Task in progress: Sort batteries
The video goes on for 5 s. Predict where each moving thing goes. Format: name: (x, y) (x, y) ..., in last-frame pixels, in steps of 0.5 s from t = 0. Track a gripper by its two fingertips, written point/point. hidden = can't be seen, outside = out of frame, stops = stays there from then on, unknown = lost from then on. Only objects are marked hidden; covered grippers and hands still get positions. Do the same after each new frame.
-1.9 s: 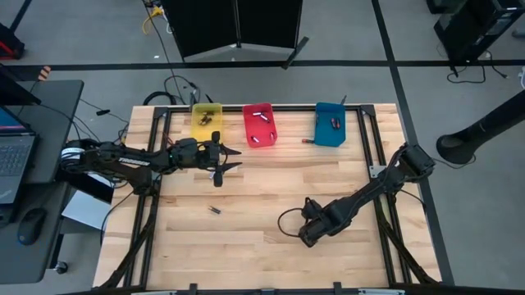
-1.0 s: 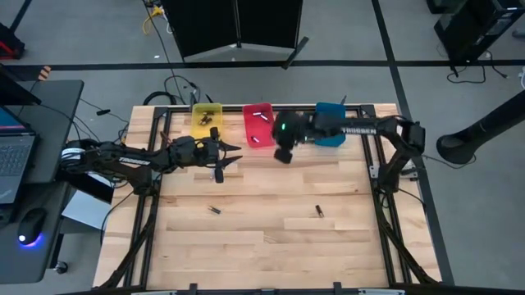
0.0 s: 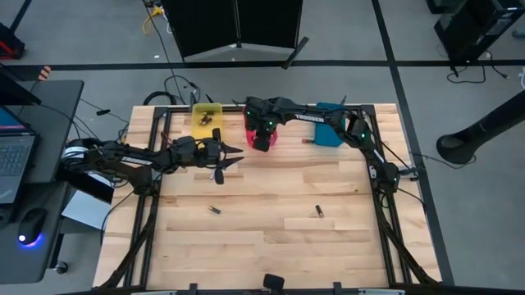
robot's left gripper: (243, 151)/(244, 157) (243, 151)/(244, 158) (243, 152)/(244, 158) (243, 152)/(244, 158) (244, 155)/(244, 161) (241, 165)/(241, 166) (220, 194)/(220, 195) (216, 204)/(214, 211) (215, 206)/(213, 214) (216, 207)/(215, 211) (221, 190)/(221, 192)
robot's right gripper: (260, 137)/(261, 135) (262, 139)/(263, 137) (265, 138)/(267, 137) (264, 138)/(269, 134) (270, 135)/(271, 134) (279, 159)/(279, 159) (282, 168)/(282, 168) (281, 170)/(281, 170) (281, 172)/(281, 171) (281, 172)/(281, 171) (281, 176)/(281, 176)

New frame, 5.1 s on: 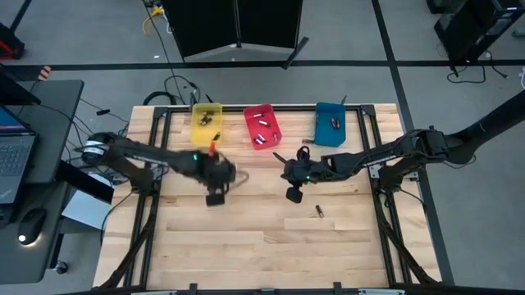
robot's left gripper: (221, 181)/(221, 183) (205, 127)/(206, 128) (207, 119)/(208, 120) (208, 120)/(209, 121) (208, 121)/(210, 123) (208, 121)/(211, 124) (218, 104)/(221, 108) (236, 118)/(238, 123) (241, 144)/(242, 150) stops
robot's right gripper: (282, 178)/(282, 177) (283, 179)/(284, 179) (283, 180)/(284, 179) (283, 180)/(284, 179) (284, 180)/(284, 179) (283, 182)/(284, 181) (285, 162)/(286, 160) (291, 145)/(292, 141) (299, 146)/(300, 137) (304, 145)/(305, 138) (304, 144)/(304, 142)

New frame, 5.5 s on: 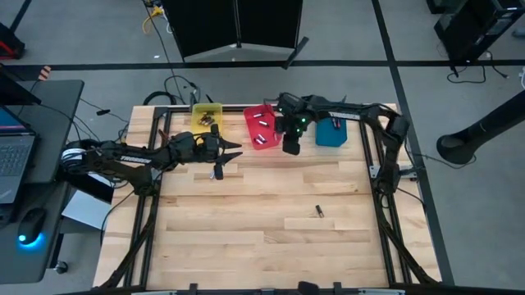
silver and pink battery: (262, 138) (262, 138) (262, 138) (262, 138) (262, 138) (262, 138) (262, 138) (262, 137) (262, 136) (268, 133) (273, 131)
robot's right gripper: (284, 145)/(285, 143) (317, 116)/(319, 115) (324, 114)/(326, 114) (324, 116)/(326, 116) (324, 126)/(327, 125) (325, 122)/(332, 119) (282, 121)/(283, 121) (269, 115)/(269, 114) (275, 112)/(275, 112) (275, 112)/(275, 112) (281, 142)/(281, 142)

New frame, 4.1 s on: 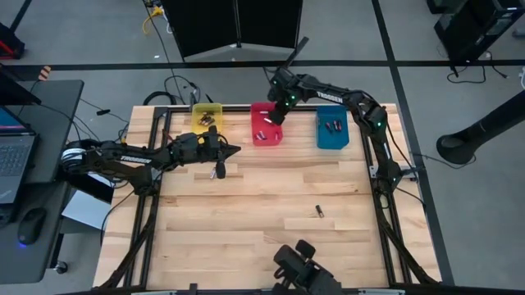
silver and pink battery: (262, 135) (269, 133) (273, 131) stops
black and gold battery: (319, 211) (319, 211) (319, 211) hidden hidden hidden hidden hidden hidden (291, 182) (291, 174)
robot's left gripper: (241, 148)/(241, 149) (241, 149)/(241, 149) (242, 155)/(242, 156) (242, 154)/(242, 155) (242, 153)/(242, 153) (242, 153)/(242, 154) (242, 153)/(242, 154) (242, 153)/(242, 154) (246, 154)/(246, 155) (254, 159)/(254, 160) (274, 167)/(274, 172)
robot's right gripper: (277, 113)/(277, 113) (273, 111)/(273, 111) (288, 155)/(288, 155) (319, 200)/(320, 199) (320, 219)/(326, 214) (320, 217)/(325, 213) (322, 217)/(324, 215) (321, 218)/(322, 216) (297, 207)/(298, 205) (291, 183)/(292, 181) (290, 177)/(290, 174)

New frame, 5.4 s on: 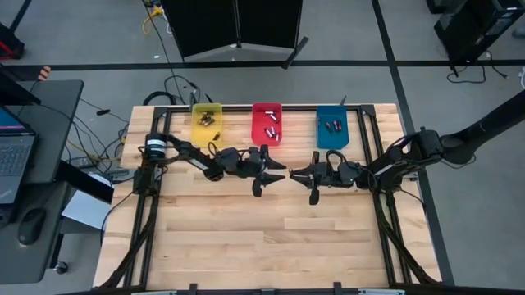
black and gold battery: (291, 174) (292, 174) (292, 175) (292, 175) (291, 174) (287, 172) (278, 171) hidden hidden hidden hidden
robot's left gripper: (286, 168)/(285, 177) (293, 171)/(290, 180) (295, 172)/(293, 181) (294, 175)/(293, 178) (293, 173)/(293, 176) (290, 173)/(289, 176) (274, 168)/(273, 171) (235, 162)/(235, 165) (212, 130)/(213, 132) stops

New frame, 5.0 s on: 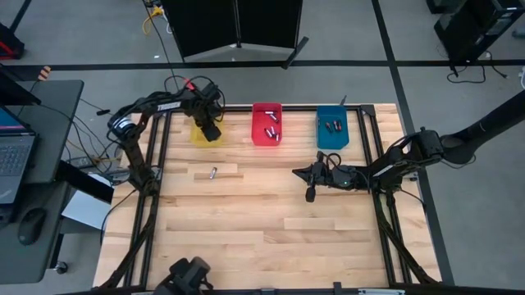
robot's left gripper: (209, 129)/(210, 130) (209, 130)/(210, 132) (210, 129)/(211, 131) (209, 128)/(212, 133) (213, 114)/(214, 115) (220, 130)/(220, 130) (229, 160)/(229, 160) (225, 181)/(225, 184) (217, 174)/(220, 180) stops
robot's right gripper: (292, 172)/(292, 171) (292, 172)/(292, 171) (292, 172)/(292, 171) (292, 172)/(292, 171) (292, 172)/(292, 171) (287, 171)/(287, 171) (288, 179)/(288, 179) (281, 179)/(281, 179) stops

